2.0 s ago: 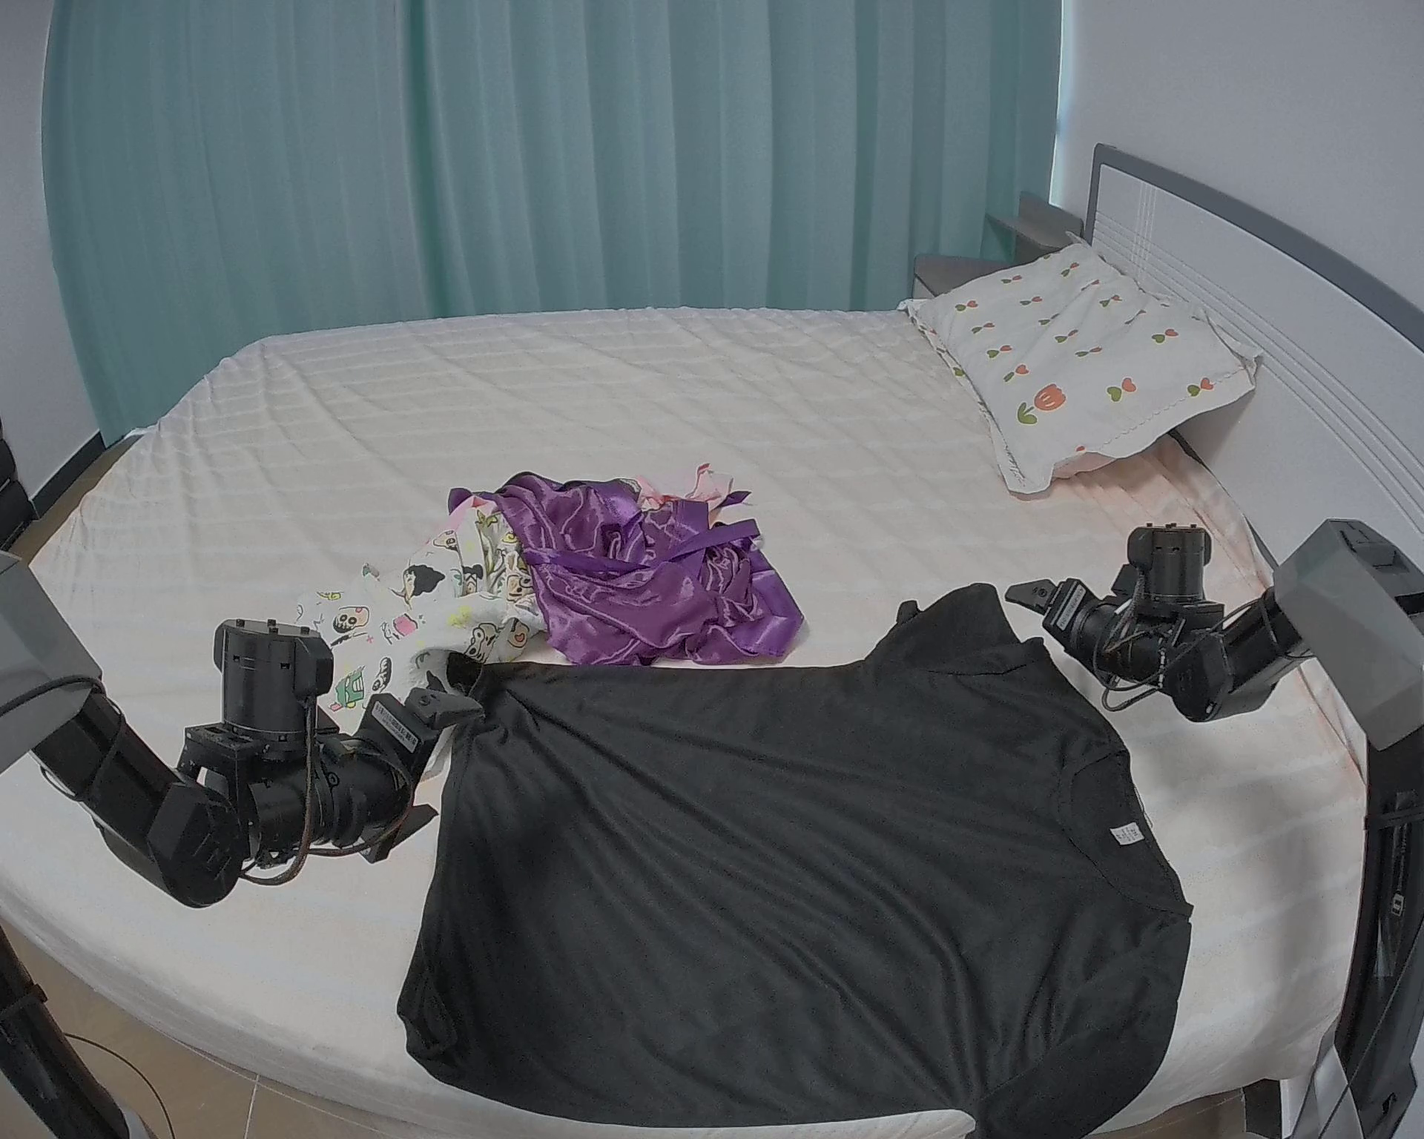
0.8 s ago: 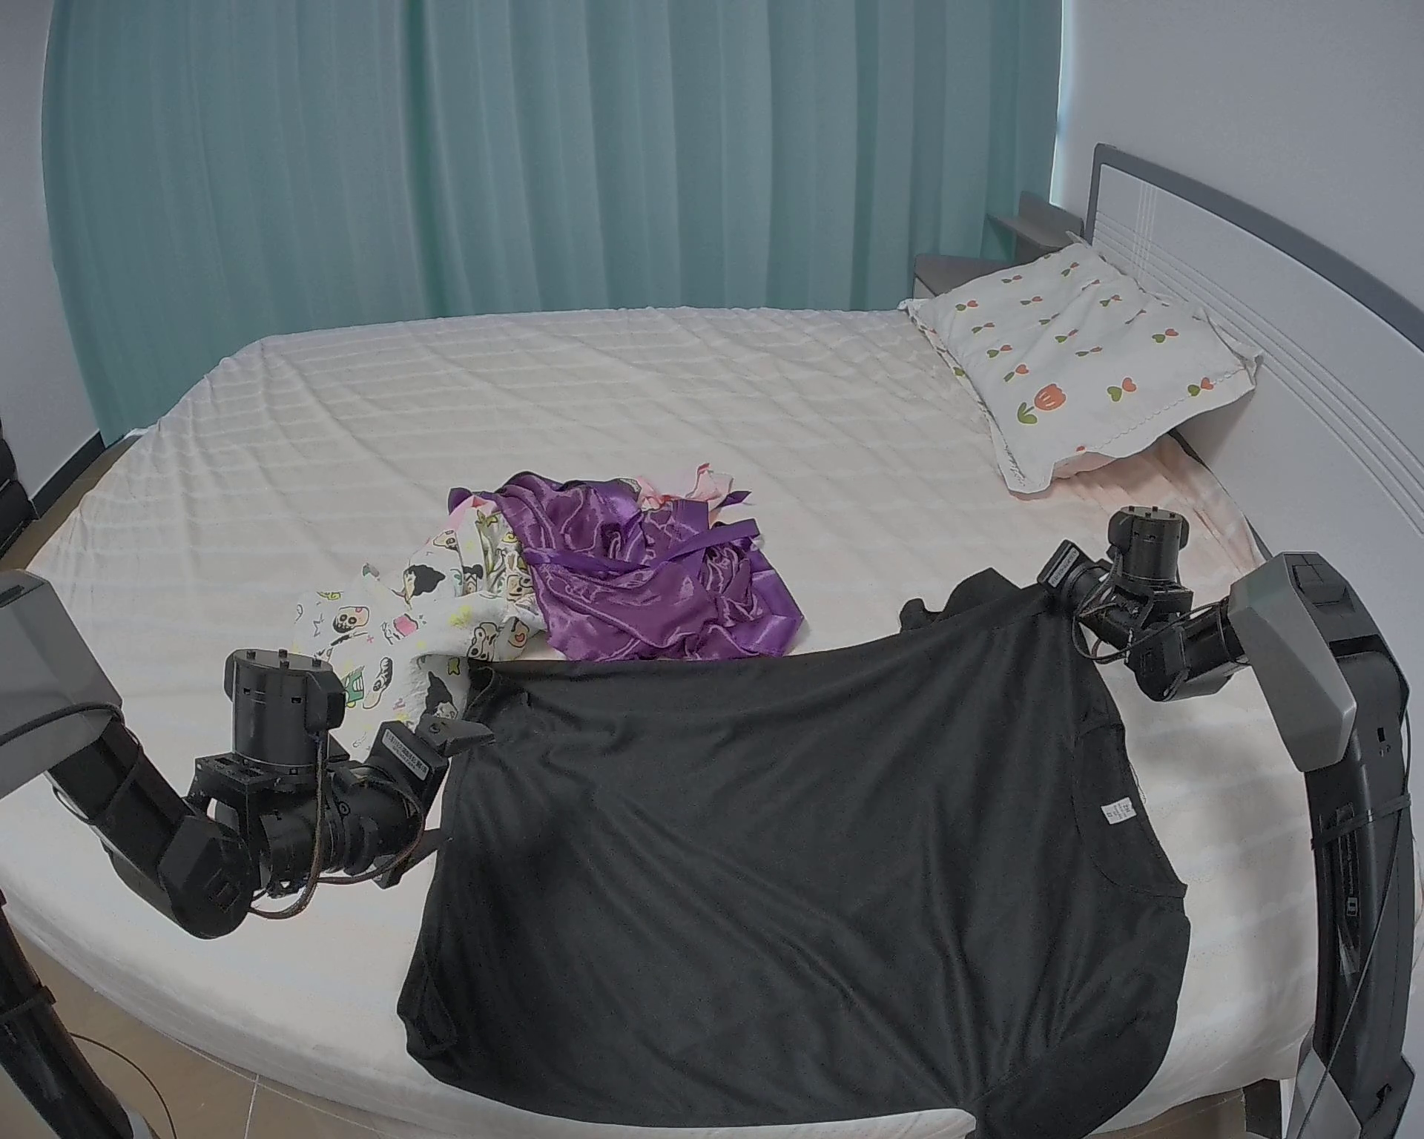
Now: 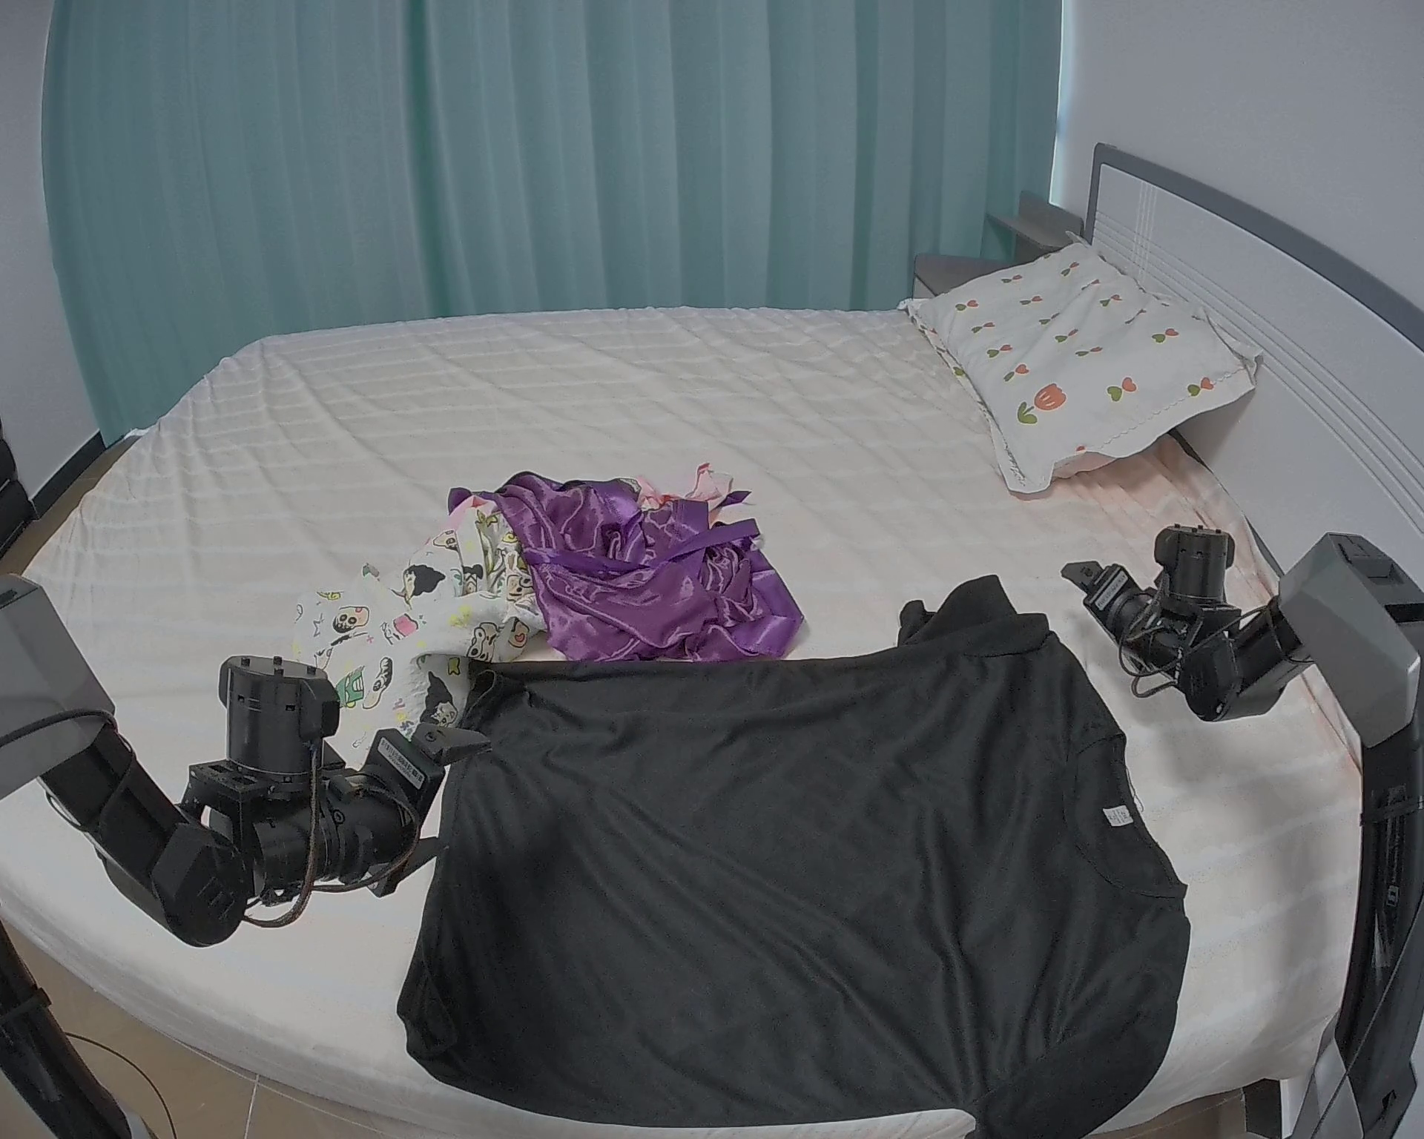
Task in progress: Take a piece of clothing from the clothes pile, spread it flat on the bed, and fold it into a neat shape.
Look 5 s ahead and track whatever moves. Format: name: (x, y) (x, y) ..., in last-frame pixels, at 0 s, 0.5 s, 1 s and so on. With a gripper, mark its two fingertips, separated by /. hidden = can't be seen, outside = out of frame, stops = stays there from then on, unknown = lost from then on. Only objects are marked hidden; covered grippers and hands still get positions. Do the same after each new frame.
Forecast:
black T-shirt: (808, 872) (812, 825) (814, 792) stops
robot's left gripper: (443, 841)/(488, 746) (450, 861)/(497, 765) (480, 922)/(541, 834) (444, 962)/(516, 888) (371, 932)/(430, 849) (434, 904)/(498, 813) (486, 922)/(560, 839) (417, 940)/(484, 860) (382, 943)/(446, 871) (401, 969)/(465, 910) (419, 981)/(482, 924)
robot's right gripper: (1074, 563)/(1121, 623) (1110, 672)/(1155, 745) (1115, 753)/(1155, 835) stops

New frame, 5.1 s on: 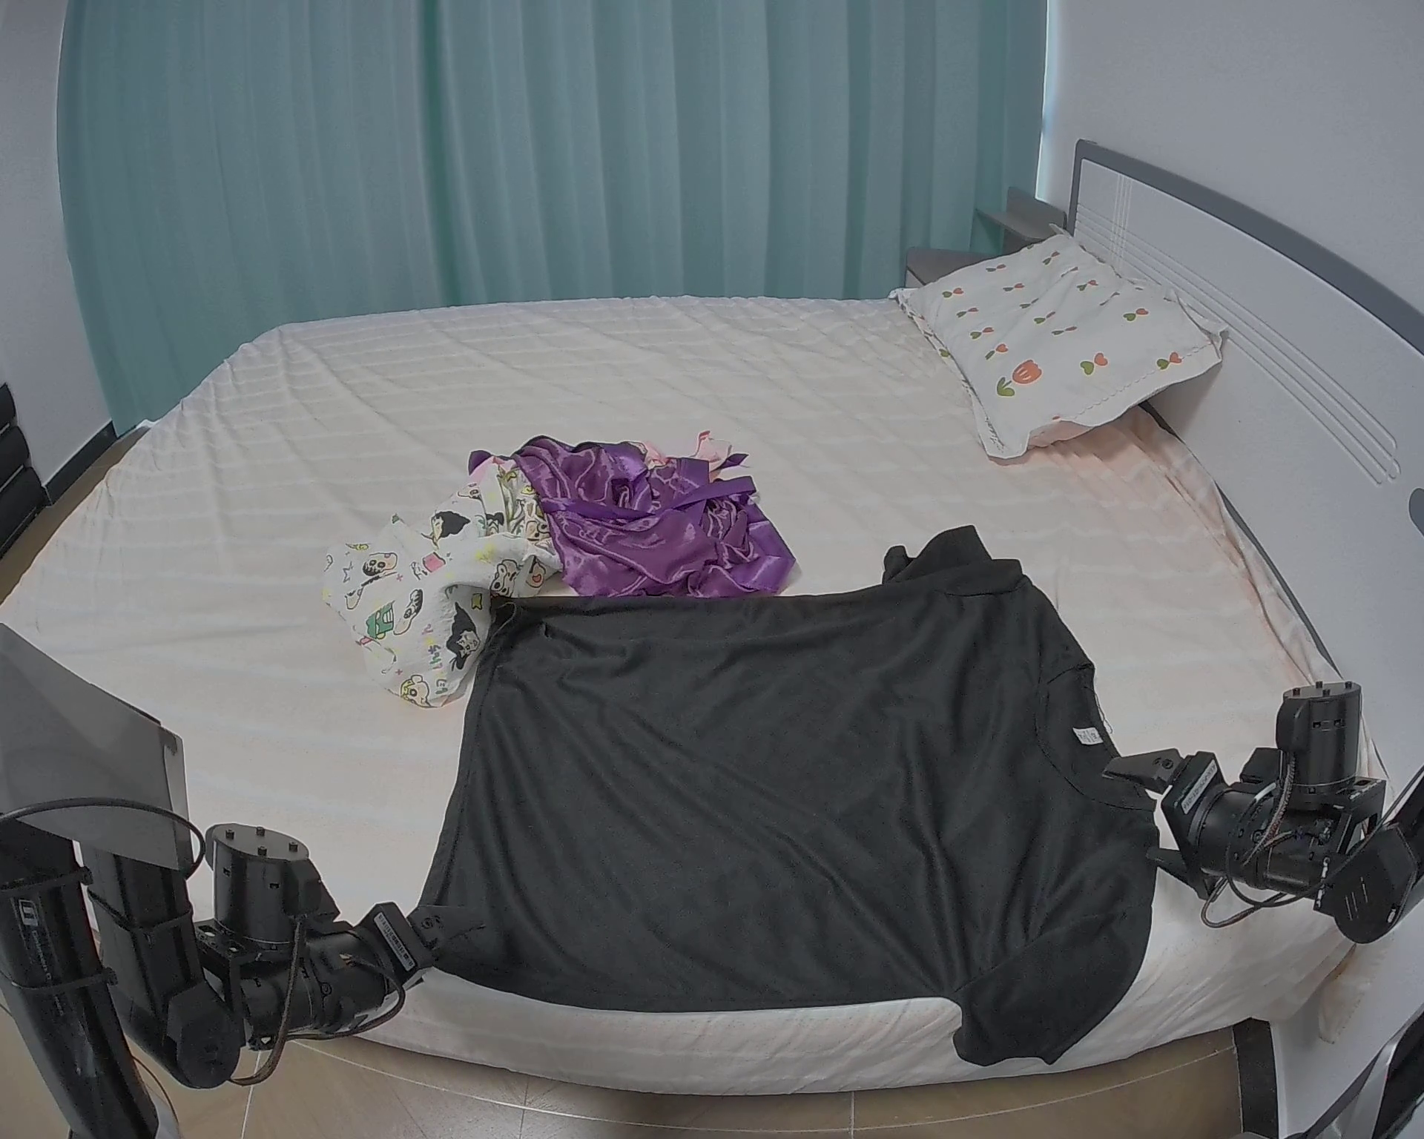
black T-shirt: (814, 790) (814, 787) (814, 778) (807, 767) (801, 759) (801, 761) (801, 761) (801, 761) (802, 762) (805, 767) (808, 772)
robot's left gripper: (419, 975)/(480, 919) (436, 937)/(439, 933) (394, 860)/(397, 856) (392, 854)/(394, 849) (398, 867)/(399, 862) (401, 874)/(403, 869) stops
robot's right gripper: (1114, 762)/(1153, 844) (1124, 787)/(1174, 854) (1099, 820)/(1151, 879) (1106, 777)/(1109, 780) (1069, 708)/(1094, 739) (1106, 741)/(1151, 804) (1081, 871)/(1136, 923) (1061, 922)/(1122, 966) (1036, 927)/(1098, 970) (1077, 955)/(1080, 957) (1098, 1002)/(1102, 1004)

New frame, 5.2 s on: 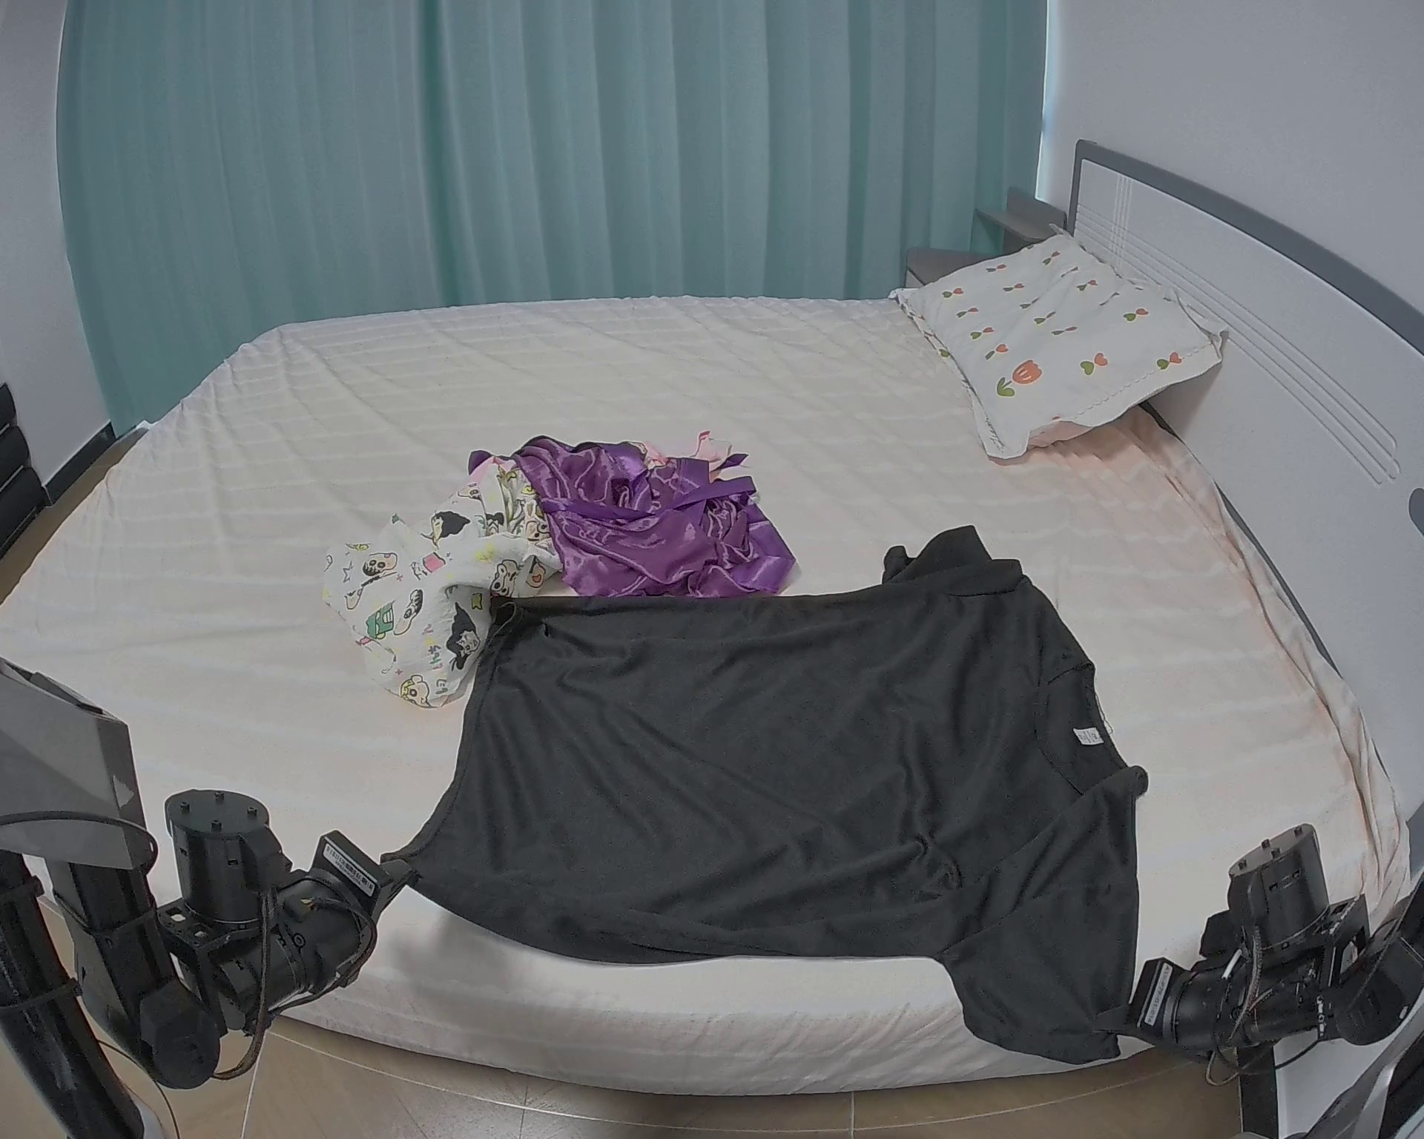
black T-shirt: (810, 774) (812, 780) (814, 786) (807, 777) (798, 764) (798, 749) (799, 732) stops
robot's left gripper: (407, 874)/(409, 869) (398, 881)/(400, 876) (388, 912)/(391, 908) (353, 909)/(356, 905) (345, 869)/(348, 864) (362, 833)/(365, 827) (398, 756)/(400, 750) (444, 729)/(447, 723) (457, 732)/(467, 704) (430, 779)/(463, 684) (404, 825)/(439, 724)
robot's right gripper: (1100, 1016)/(1103, 1017) (1081, 1068)/(1085, 1069) (1103, 1057)/(1107, 1059) (1176, 1009)/(1178, 1011) (1178, 916)/(1180, 919) (1157, 741)/(1160, 745) (1126, 642)/(1129, 647) (1121, 638)/(1123, 642) (1101, 655)/(1104, 659) (1099, 686)/(1102, 691) (1102, 798)/(1106, 801)

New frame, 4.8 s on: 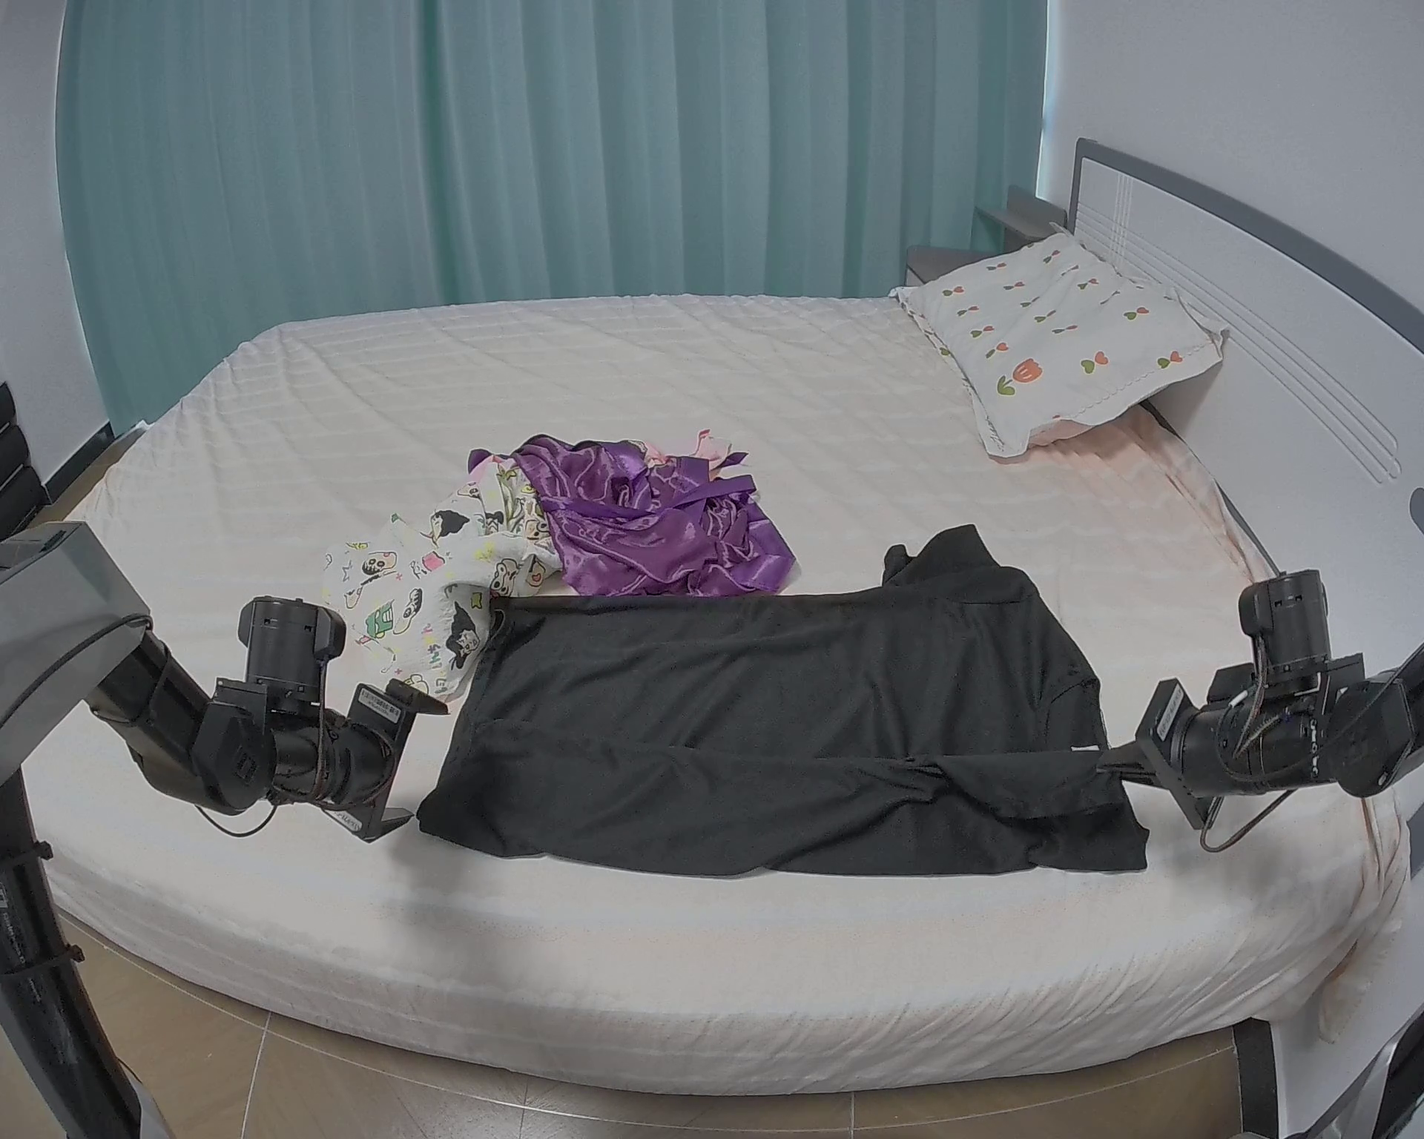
black T-shirt: (799, 727) (800, 728) (803, 730) (805, 758) (807, 786) stops
robot's left gripper: (411, 809)/(445, 711) (407, 832)/(442, 729) (424, 820)/(459, 714) (419, 812)/(456, 707) (424, 808)/(480, 724) (436, 817)/(491, 736) (438, 822)/(492, 741) (438, 826)/(492, 745) (436, 835)/(488, 752) (437, 837)/(488, 752) (421, 826)/(470, 742)
robot's right gripper: (1105, 753)/(1108, 757) (1071, 783)/(1125, 830) (1077, 743)/(1137, 805) (1083, 746)/(1137, 809) (1081, 765)/(1135, 826) (1079, 770)/(1133, 830) (1079, 793)/(1136, 845) (1109, 819)/(1112, 822) (1129, 779)/(1132, 782) (1122, 781)/(1128, 787) (1104, 742)/(1152, 798)

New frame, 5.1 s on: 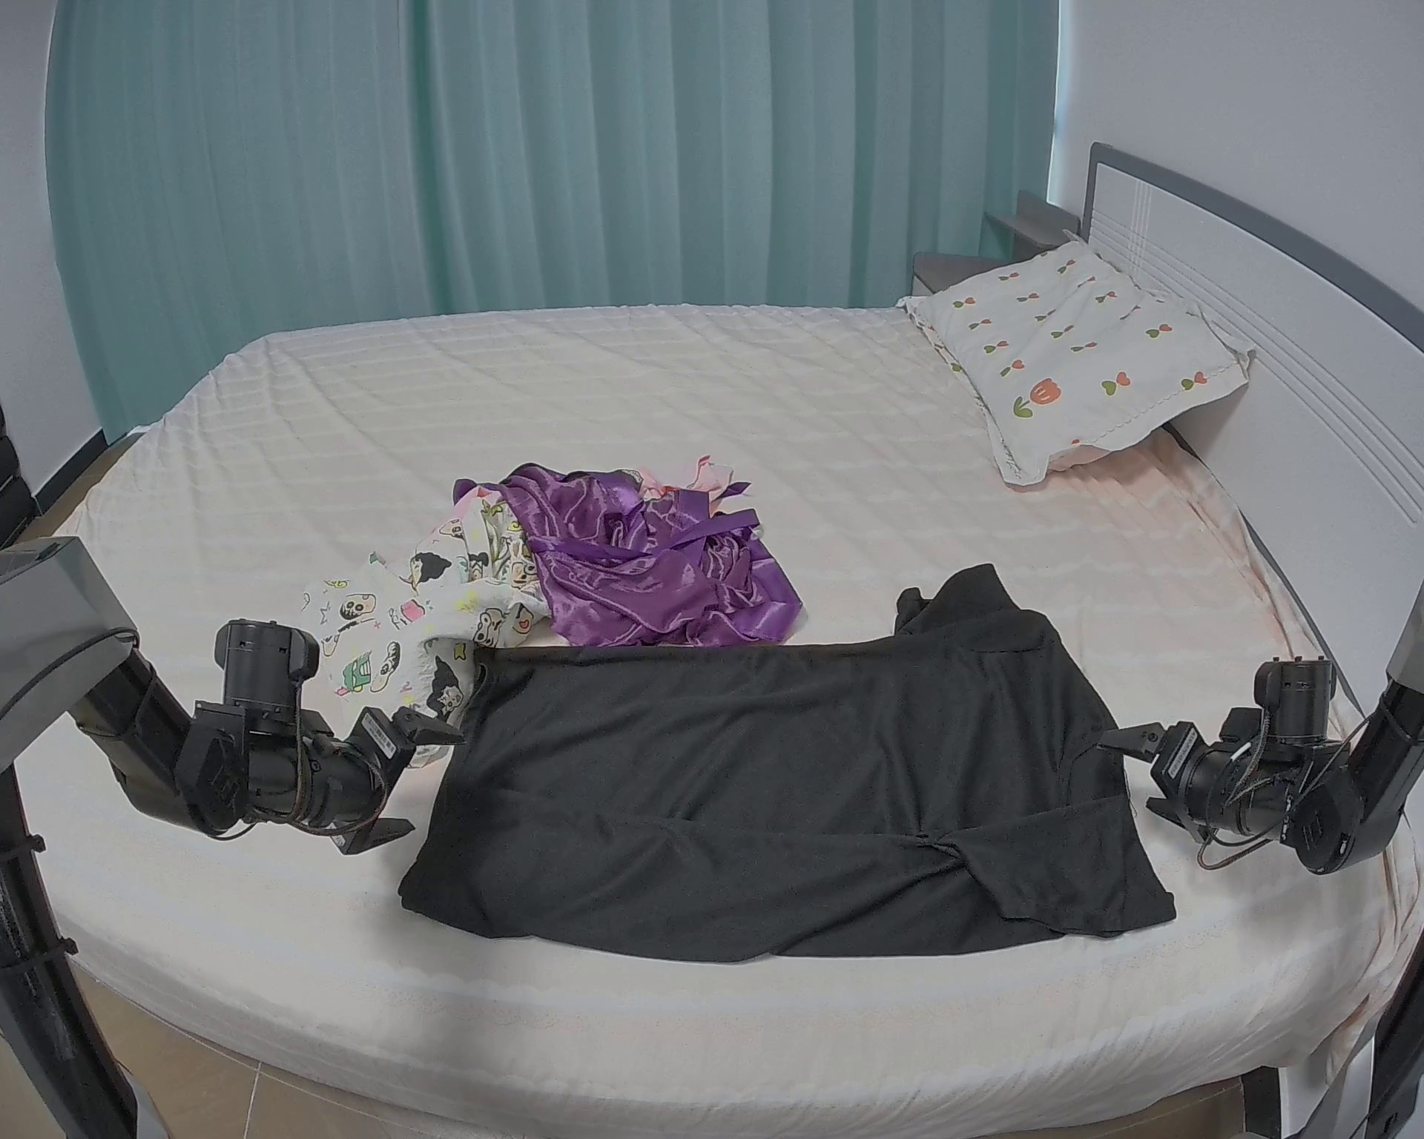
black T-shirt: (805, 788) (805, 788) (803, 767) (797, 712) (797, 705) (797, 705) (797, 705) (796, 707) (794, 715) (792, 723) (788, 739)
robot's left gripper: (413, 824)/(461, 740) (413, 852)/(460, 759) (413, 910)/(460, 811) (441, 868)/(480, 766) (461, 853)/(502, 758) (469, 806)/(472, 801) (461, 802)/(463, 797) (460, 801)/(462, 796) (438, 817)/(441, 812) (409, 819)/(411, 814) (402, 883)/(405, 878)
robot's right gripper: (1109, 734)/(1154, 795) (1119, 706)/(1163, 771) (1106, 753)/(1146, 831) (1095, 762)/(1132, 845) (1082, 766)/(1120, 848) (1060, 776)/(1098, 860) (1049, 760)/(1086, 843) (1072, 786)/(1074, 791) (1093, 801)/(1096, 806) (1112, 811)/(1115, 815) (1102, 850)/(1106, 855)

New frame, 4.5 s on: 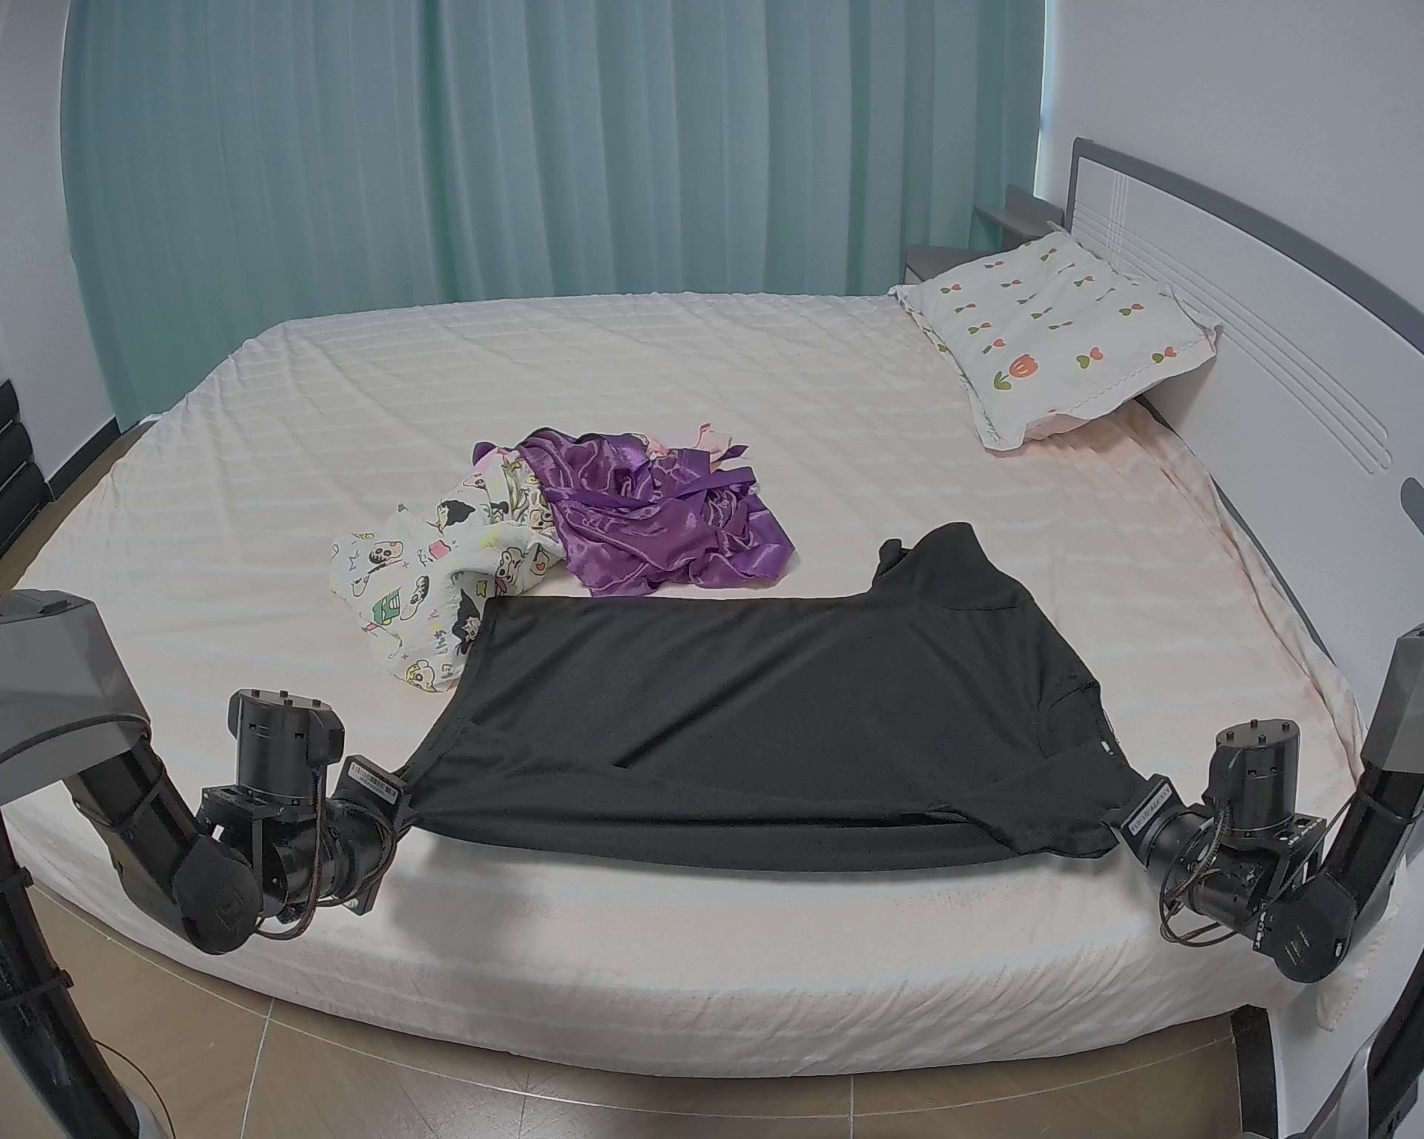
black T-shirt: (792, 723) (788, 739) (784, 755) stops
robot's left gripper: (409, 819)/(411, 814) (402, 883)/(405, 878) (381, 906)/(429, 813) (414, 808)/(481, 730) (426, 780)/(497, 723) (454, 773)/(485, 748) (448, 767)/(452, 764) (440, 763)/(444, 759) (438, 757)/(441, 753) stops
robot's right gripper: (1112, 811)/(1115, 815) (1102, 850)/(1106, 855) (1086, 800)/(1139, 868) (1096, 745)/(1146, 811) (1100, 751)/(1146, 807) (1103, 757)/(1150, 813) (1107, 726)/(1157, 778) (1031, 764)/(1092, 792) (1051, 759)/(1107, 788) (1067, 778)/(1077, 784) (1090, 728)/(1092, 730)

